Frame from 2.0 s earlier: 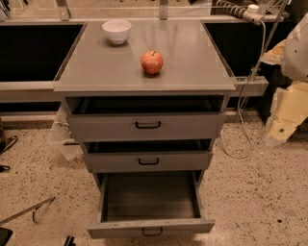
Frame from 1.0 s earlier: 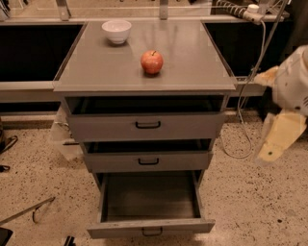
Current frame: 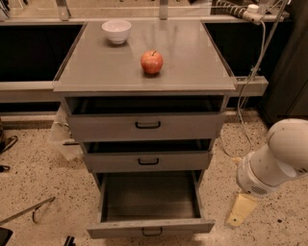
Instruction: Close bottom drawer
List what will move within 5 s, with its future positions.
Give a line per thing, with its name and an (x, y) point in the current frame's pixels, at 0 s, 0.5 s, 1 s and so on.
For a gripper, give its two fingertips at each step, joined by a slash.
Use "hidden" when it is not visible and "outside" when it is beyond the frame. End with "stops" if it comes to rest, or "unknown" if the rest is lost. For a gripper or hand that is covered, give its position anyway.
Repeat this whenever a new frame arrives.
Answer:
white gripper with yellow fingers: (232, 159)/(230, 226) (228, 163)/(226, 229) (218, 173)/(213, 237) (192, 190)/(190, 244) (186, 199)/(182, 244) (186, 206)/(183, 244) (190, 210)/(189, 244) (186, 215)/(187, 244) (185, 217)/(186, 244) (183, 223)/(186, 244) (180, 227)/(183, 244)

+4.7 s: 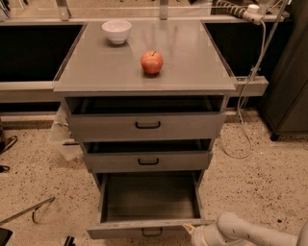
gray drawer with black handle: (151, 205) (151, 205) (151, 205) (151, 198) (150, 188) (150, 188) (150, 185) stops
white gripper with yellow fingers: (183, 225)/(185, 244) (179, 228)/(182, 244) (175, 232)/(179, 244) (175, 224)/(180, 244) (176, 212)/(180, 244) (173, 208)/(178, 239) (170, 202)/(176, 232) (168, 197)/(173, 226) (167, 197)/(172, 226) (168, 193)/(169, 220) (172, 206)/(168, 217)

